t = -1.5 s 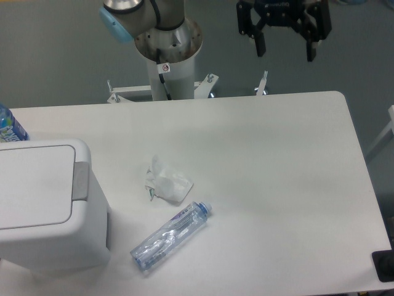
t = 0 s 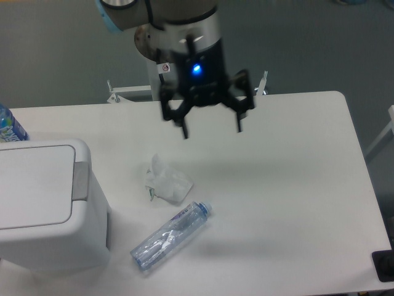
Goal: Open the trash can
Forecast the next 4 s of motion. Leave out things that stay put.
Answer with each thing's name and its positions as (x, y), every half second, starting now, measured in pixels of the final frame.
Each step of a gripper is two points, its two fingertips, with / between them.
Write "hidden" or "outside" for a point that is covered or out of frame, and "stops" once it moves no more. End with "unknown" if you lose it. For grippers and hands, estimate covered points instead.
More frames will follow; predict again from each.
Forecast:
gripper: (239, 129)/(190, 135) (187, 153)/(137, 159) (154, 173)/(104, 175) (138, 181)/(89, 181) (132, 182)/(84, 181) stops

